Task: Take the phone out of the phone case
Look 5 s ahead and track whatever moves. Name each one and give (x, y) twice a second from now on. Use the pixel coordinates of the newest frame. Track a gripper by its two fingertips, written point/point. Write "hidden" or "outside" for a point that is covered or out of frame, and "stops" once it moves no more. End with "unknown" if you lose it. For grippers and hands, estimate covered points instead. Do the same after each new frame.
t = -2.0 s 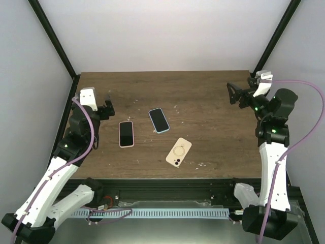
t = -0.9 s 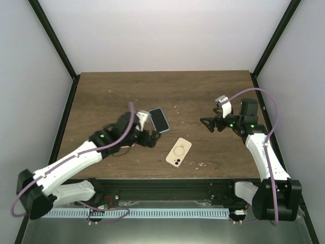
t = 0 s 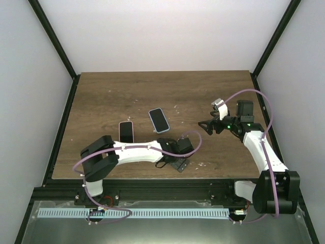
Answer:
beige phone case: hidden (177, 148) (177, 148) (176, 148) (177, 148) (177, 148) (177, 148) (176, 153) (179, 153) (178, 162) (176, 164)
black phone with magenta edges: hidden (177, 148) (177, 148) (176, 148) (177, 148) (177, 148) (177, 148) (176, 153) (179, 153) (178, 162) (176, 164)
robot's left gripper: (168, 152)/(183, 164) (153, 148)/(169, 157) (137, 128)/(156, 133) (111, 121)/(129, 121) (105, 119)/(125, 118) (105, 119)/(124, 118) (105, 119)/(124, 119) (122, 122)/(136, 126) (160, 156)/(164, 173) (169, 158)/(169, 172) (166, 161)/(165, 173)
robot's right gripper: (198, 124)/(210, 114) (199, 124)/(210, 114) (185, 138)/(189, 121) (183, 153)/(178, 136) (180, 155)/(175, 140) (181, 155)/(176, 140) (180, 154)/(176, 141) (181, 159)/(176, 146) (183, 159)/(179, 146) (182, 170)/(176, 157) (181, 171)/(176, 158)

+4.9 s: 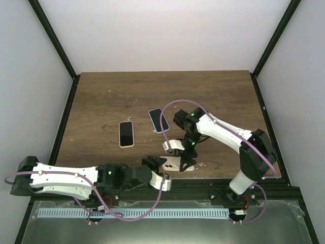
beige phone case: (177, 164) (175, 164) (171, 165) (167, 158) (169, 154) (172, 137) (174, 130) (174, 131) (174, 132) (161, 129) (158, 142)
black phone with magenta edges: (177, 164) (175, 164) (171, 165) (167, 158) (169, 154) (172, 137) (174, 130) (174, 131) (174, 132) (161, 129) (158, 142)
robot's left gripper: (167, 160)/(165, 174) (167, 163)/(167, 168) (164, 166)/(163, 169) (159, 158)/(159, 160) (158, 156)/(160, 160) (148, 115)/(158, 120) (167, 120)/(173, 125) (171, 124)/(173, 128) (171, 126)/(172, 128) (158, 122)/(159, 123) (156, 137)/(156, 138)
robot's right gripper: (181, 171)/(176, 158) (179, 171)/(174, 159) (175, 167)/(166, 150) (175, 163)/(172, 148) (174, 155)/(174, 154) (180, 123)/(180, 122) (183, 131)/(183, 130) (183, 131)/(183, 130) (184, 132)/(183, 131) (186, 146)/(184, 133) (175, 164)/(172, 153)

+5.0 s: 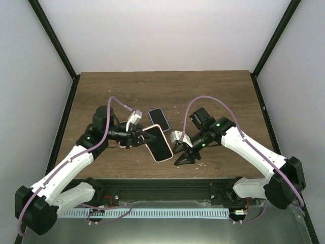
beige phone case: (157, 143) (158, 146) (159, 148) (160, 149) (161, 147) (161, 147) (161, 143) (161, 140) (164, 139) (172, 135) (185, 129)
black phone with magenta edges: (157, 143) (158, 146) (159, 148) (160, 149) (161, 147) (161, 147) (161, 143) (161, 140) (164, 139) (172, 135) (184, 129)
robot's left gripper: (155, 137)/(155, 138) (156, 140)/(156, 141) (157, 143)/(157, 144) (159, 143)/(158, 144) (160, 142)/(159, 143) (160, 143)/(160, 144) (160, 140)/(160, 141) (160, 136)/(160, 137) (162, 133)/(162, 134) (164, 120)/(168, 123) (164, 110)/(173, 113)
robot's right gripper: (175, 165)/(172, 154) (172, 160)/(170, 154) (172, 163)/(171, 159) (173, 163)/(172, 159) (175, 160)/(173, 156) (176, 159)/(174, 155) (173, 155)/(172, 146) (170, 145)/(170, 137) (168, 142)/(168, 139) (177, 136)/(177, 136) (190, 135)/(191, 135)

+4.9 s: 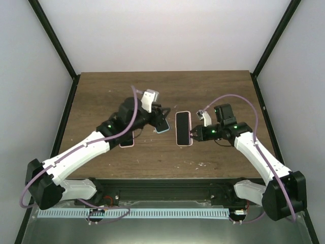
beige phone case: (184, 128) (192, 137) (192, 139) (192, 138) (191, 136) (191, 135) (192, 135) (195, 135) (198, 132) (212, 105) (224, 112)
black phone with magenta edges: (183, 128) (191, 137) (191, 138) (191, 137) (191, 136) (190, 135) (191, 136) (191, 137) (189, 137) (189, 129) (189, 129)
robot's left gripper: (161, 106)/(170, 109) (180, 130)/(188, 135) (188, 140)/(194, 146) (190, 145)/(195, 150) (191, 143)/(195, 148) (188, 140)/(193, 146) (188, 141)/(191, 145) (188, 141)/(189, 142) (186, 141)/(186, 142) (182, 134)/(183, 135) (183, 136)/(184, 136)
robot's right gripper: (188, 134)/(189, 134) (195, 142)/(196, 143) (195, 145)/(195, 145) (194, 145)/(195, 145) (194, 144)/(195, 144) (193, 142)/(194, 142) (193, 141)/(194, 141) (195, 142)/(196, 143) (199, 140)/(200, 140) (214, 110)/(215, 110) (229, 119)/(229, 119)

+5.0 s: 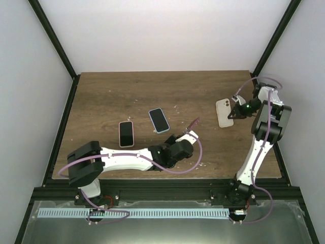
black phone with magenta edges: (189, 129) (186, 129) (178, 120) stops
phone in light blue case: (159, 120) (159, 120) (159, 120) (159, 120) (159, 120) (159, 120) (158, 120) (159, 139) (172, 159) stops
robot's left gripper: (183, 136)/(184, 137) (182, 134)/(183, 135) (178, 123)/(178, 124) (177, 126)/(183, 133) (156, 112)/(170, 116) (150, 120)/(167, 117) (150, 118)/(163, 117) (145, 128)/(158, 130) (170, 151)/(179, 164) (155, 126)/(170, 138) (121, 127)/(140, 128)
robot's right gripper: (229, 118)/(230, 118) (229, 114)/(236, 114) (226, 112)/(233, 112) (225, 111)/(232, 110) (215, 113)/(223, 112) (207, 116)/(214, 113) (207, 116)/(213, 113) (207, 116)/(213, 113) (206, 117)/(212, 115) (201, 122)/(206, 110) (179, 155)/(170, 141)

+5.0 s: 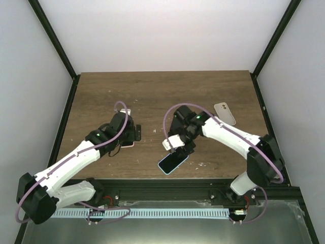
phone in light blue case: (173, 161) (173, 161) (174, 162) (174, 161) (175, 123) (174, 118) (174, 116) (175, 115) (177, 115) (175, 116) (167, 121)
robot's left gripper: (121, 127)/(140, 128) (118, 129)/(137, 130) (119, 129)/(138, 130) (120, 129)/(139, 130) (128, 131)/(143, 129) (151, 123)/(160, 122) (163, 114)/(169, 112) (170, 111)/(173, 110) (172, 108)/(174, 107) (173, 109)/(174, 108) (158, 108)/(158, 108)
robot's right gripper: (179, 156)/(170, 142) (181, 165)/(172, 151) (183, 167)/(175, 153) (182, 165)/(176, 152) (177, 133)/(183, 122) (174, 125)/(182, 116) (174, 126)/(182, 117) (174, 125)/(183, 116) (176, 124)/(184, 115) (177, 126)/(185, 116) (176, 138)/(180, 122)

